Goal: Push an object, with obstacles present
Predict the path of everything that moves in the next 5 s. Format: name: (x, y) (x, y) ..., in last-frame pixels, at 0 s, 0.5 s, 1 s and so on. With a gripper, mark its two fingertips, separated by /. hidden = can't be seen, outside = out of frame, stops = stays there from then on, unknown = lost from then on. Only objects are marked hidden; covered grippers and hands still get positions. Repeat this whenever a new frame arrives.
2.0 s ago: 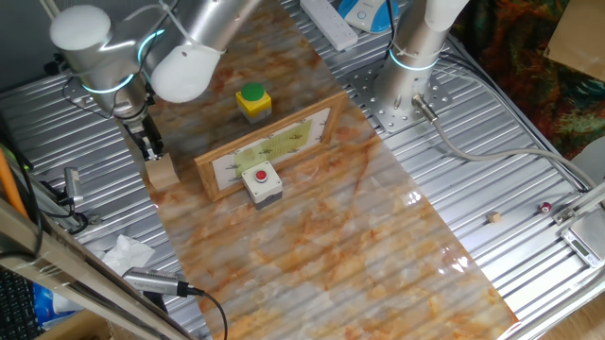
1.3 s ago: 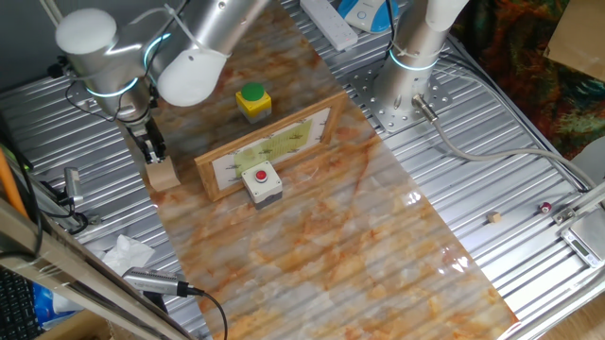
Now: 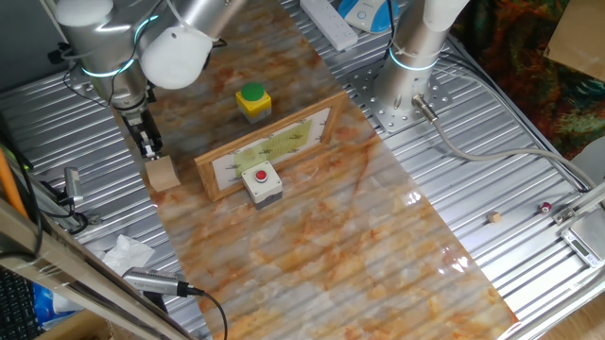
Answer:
wooden block: (163, 174) (163, 175) (163, 177) (164, 182) (167, 189) (170, 196) (171, 199) (171, 199) (171, 199) (171, 199) (177, 201)
gripper: (158, 161)/(158, 161) (160, 163)/(160, 163) (158, 165)/(158, 165) (158, 167)/(158, 167) (156, 168)/(156, 168) (156, 169)/(156, 169) (154, 169)/(154, 169) (157, 174)/(157, 174) (160, 180)/(160, 180) (161, 190)/(161, 190) (166, 191)/(166, 191)

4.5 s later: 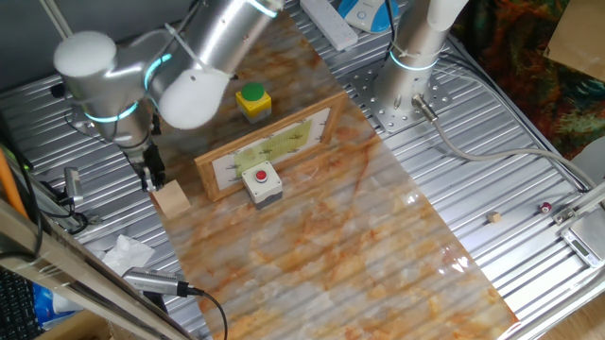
wooden block: (171, 199) (177, 201) (179, 204) (181, 208) stops
gripper: (161, 190)/(161, 190) (166, 191)/(166, 191) (169, 186)/(169, 186) (166, 194)/(166, 194) (155, 180)/(155, 180) (154, 176)/(154, 176) (154, 176)/(154, 176) (154, 175)/(154, 175) (156, 180)/(156, 180) (164, 186)/(164, 186) (167, 188)/(167, 188)

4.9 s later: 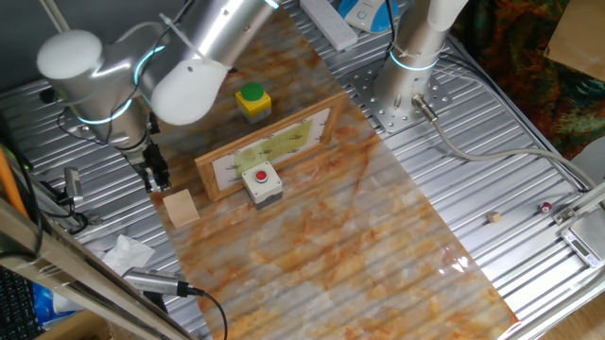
wooden block: (181, 209) (181, 209) (181, 209) (181, 209) (181, 209) (181, 209) (181, 209) (181, 209) (181, 210) (185, 216) (189, 223)
gripper: (166, 188)/(166, 188) (166, 189)/(166, 189) (167, 190)/(167, 190) (167, 190)/(167, 190) (167, 189)/(167, 189) (166, 190)/(166, 190) (167, 190)/(167, 190) (168, 189)/(168, 189) (172, 196)/(172, 196) (177, 201)/(177, 201) (181, 207)/(181, 207)

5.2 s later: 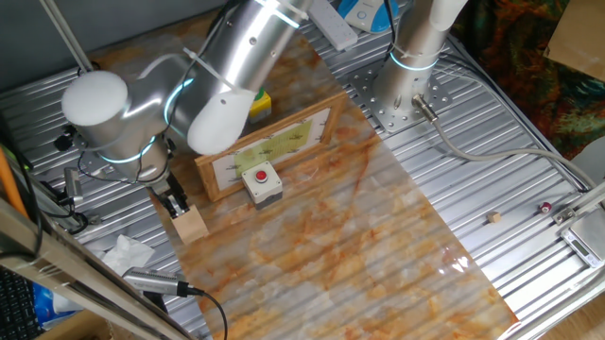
wooden block: (190, 226) (193, 233) (197, 239) (200, 245) (203, 251) (205, 256) (205, 257) (206, 260) (207, 262) (208, 265) (211, 269)
gripper: (182, 210)/(182, 210) (187, 217)/(187, 217) (191, 222)/(191, 222) (196, 228)/(196, 228) (200, 234)/(200, 234) (199, 238)/(199, 238) (199, 239)/(199, 239) (196, 243)/(196, 243) (199, 245)/(199, 245) (198, 249)/(198, 249) (200, 254)/(200, 254)

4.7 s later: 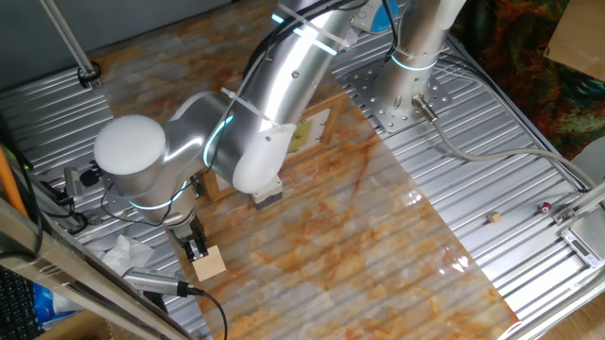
wooden block: (209, 265) (213, 271) (216, 276) (219, 281) stops
gripper: (199, 249)/(199, 249) (200, 255)/(200, 255) (205, 261)/(205, 261) (211, 264)/(211, 264) (208, 266)/(208, 266) (209, 267)/(209, 267) (207, 266)/(207, 266) (191, 258)/(191, 258) stops

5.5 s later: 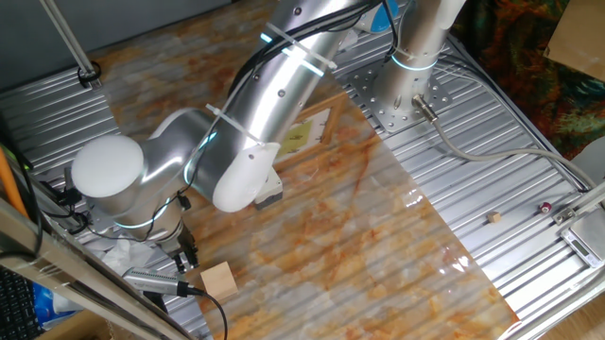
gripper: (192, 258)/(192, 258) (192, 259)/(192, 259) (193, 258)/(193, 258) (195, 261)/(195, 261) (205, 273)/(205, 273) (209, 275)/(209, 275) (211, 275)/(211, 275) (210, 273)/(210, 273) (207, 268)/(207, 268) (200, 267)/(200, 267) (201, 268)/(201, 268)

